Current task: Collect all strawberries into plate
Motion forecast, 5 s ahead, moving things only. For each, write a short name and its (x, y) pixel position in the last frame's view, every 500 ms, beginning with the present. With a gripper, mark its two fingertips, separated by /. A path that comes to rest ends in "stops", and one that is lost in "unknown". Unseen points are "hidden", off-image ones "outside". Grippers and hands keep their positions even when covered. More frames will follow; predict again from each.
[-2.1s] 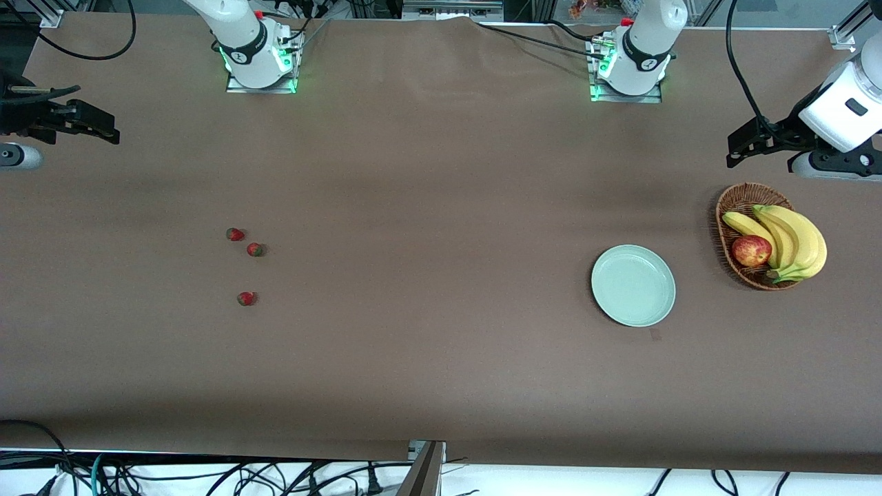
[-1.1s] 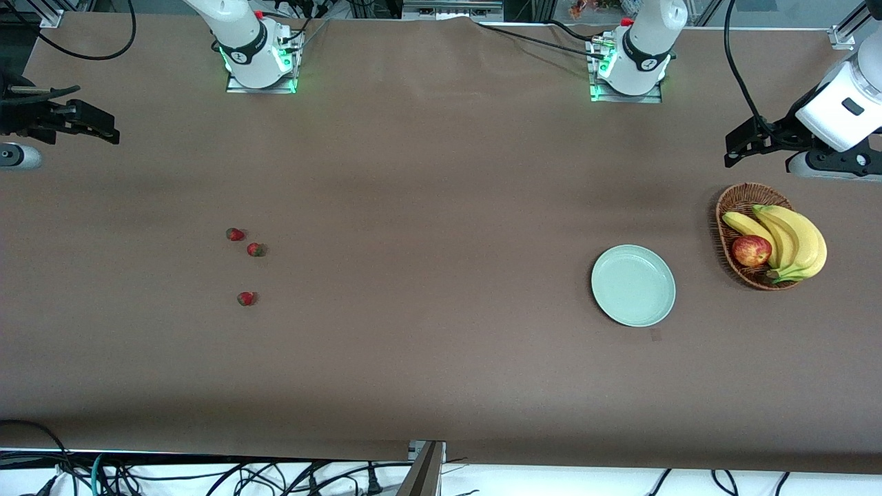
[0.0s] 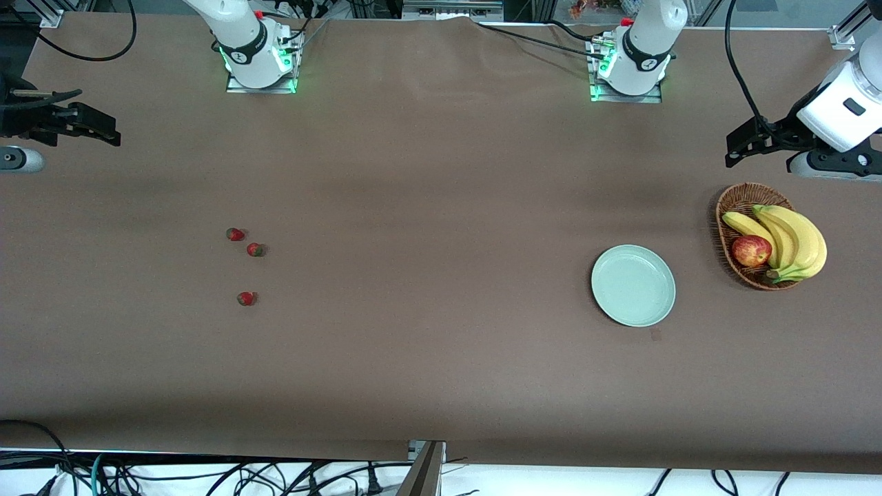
robot's right gripper: (59, 141)/(116, 141) (82, 179)/(136, 178) (147, 228)/(193, 225) (191, 256)/(232, 251) (223, 261)/(260, 255) (233, 254)/(268, 248) (244, 252)/(265, 248) (253, 257)/(266, 254) (326, 260)/(339, 259) (444, 234)/(457, 236) (474, 236)/(488, 239)

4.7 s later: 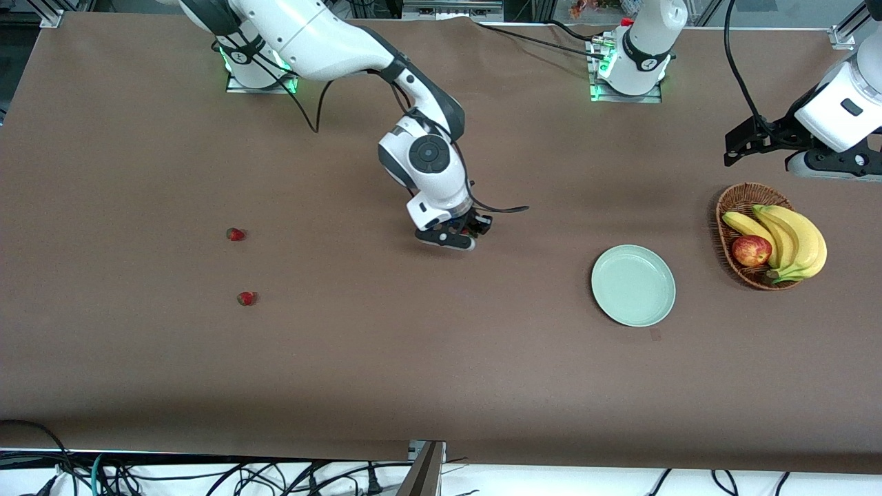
robot's left gripper: (726, 162)/(782, 166) (725, 162)/(782, 166) (682, 175)/(734, 184) (576, 229)/(617, 231) (485, 246)/(520, 239) (474, 245)/(507, 237) (473, 241)/(500, 235) (471, 238)/(492, 234) (478, 241)/(490, 239) (564, 255)/(577, 256) (635, 271)/(647, 277)
robot's right gripper: (462, 232)/(475, 234) (472, 237)/(492, 241) (428, 259)/(466, 264) (325, 275)/(366, 275) (242, 283)/(283, 275) (204, 293)/(242, 286) (219, 294)/(256, 289) (221, 296)/(257, 292) (224, 299)/(257, 295) (231, 299)/(254, 296) (241, 299)/(254, 297)

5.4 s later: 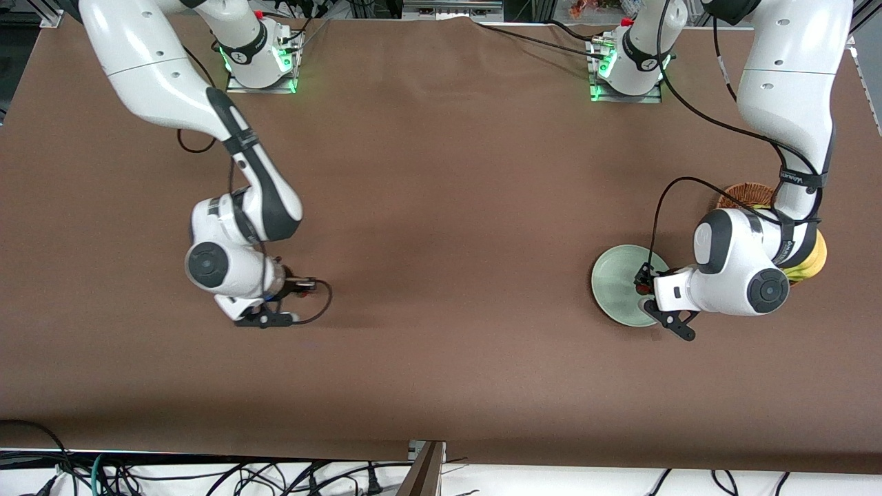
red strawberry: (642, 288) (642, 313) stops
robot's left gripper: (639, 281)/(649, 289) (635, 277)/(664, 299) (649, 269)/(681, 294) (618, 266)/(658, 279) (565, 253)/(605, 256) (510, 244)/(548, 240) (470, 229)/(504, 223) (465, 234)/(498, 228) (469, 233)/(487, 229) (477, 234)/(489, 232) (556, 248)/(569, 248)
robot's right gripper: (293, 290)/(306, 289) (392, 256)/(404, 259) (461, 233)/(472, 236) (468, 234)/(490, 239) (407, 256)/(444, 262) (291, 269)/(331, 270) (229, 268)/(269, 268) (204, 266)/(242, 263) (213, 253)/(249, 250) (217, 238)/(252, 235) (218, 237)/(252, 234)

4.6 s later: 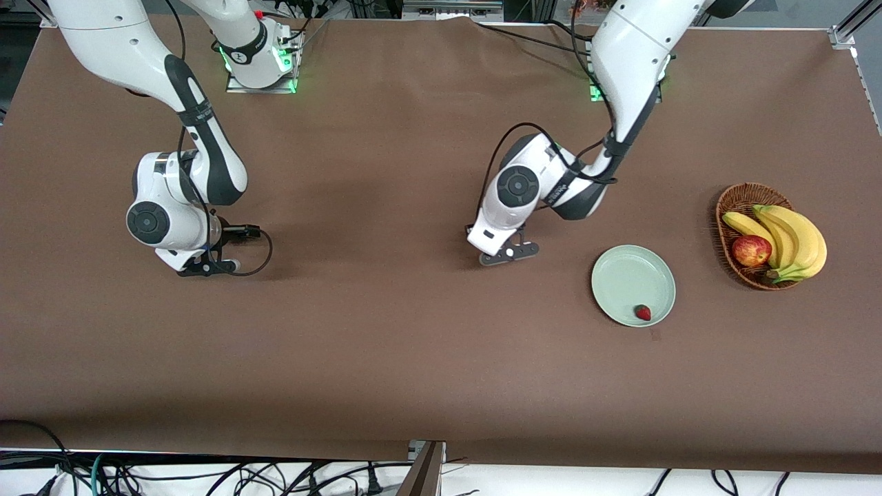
red strawberry: (236, 234) (236, 234) (236, 234) hidden hidden hidden (472, 248) (474, 251) (477, 254) hidden hidden
robot's left gripper: (484, 236)/(496, 233) (572, 252)/(585, 252) (638, 258)/(650, 262) (631, 254)/(645, 259) (623, 250)/(656, 263) (627, 255)/(663, 269) (632, 263)/(669, 278) (586, 254)/(622, 265) (532, 246)/(571, 252) (492, 249)/(528, 247) (461, 250)/(495, 248)
robot's right gripper: (217, 238)/(252, 235) (219, 237)/(251, 234) (227, 238)/(240, 237) (237, 256)/(251, 254) (313, 258)/(327, 259) (413, 246)/(426, 251) (463, 249)/(475, 254) (470, 247)/(488, 254) (413, 265)/(449, 275) (322, 269)/(364, 269) (237, 260)/(282, 258)

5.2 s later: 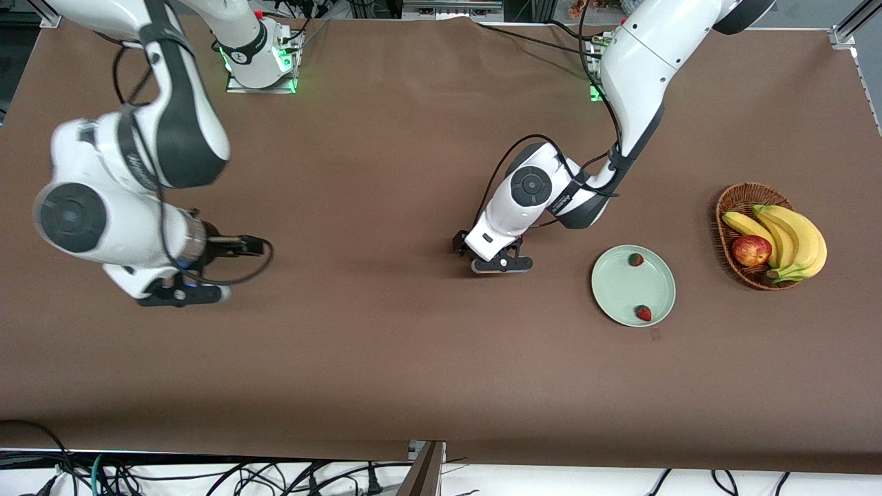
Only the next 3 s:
robot's left gripper: (463, 251)/(497, 250) (465, 254)/(497, 254) (475, 256)/(494, 257) (489, 262)/(504, 262) (580, 256)/(596, 259) (628, 271)/(642, 282) (621, 268)/(653, 292)
robot's right gripper: (206, 253)/(253, 250) (97, 207)/(153, 203) (88, 165)/(145, 161) (57, 144)/(117, 141) (70, 143)/(129, 142) stops

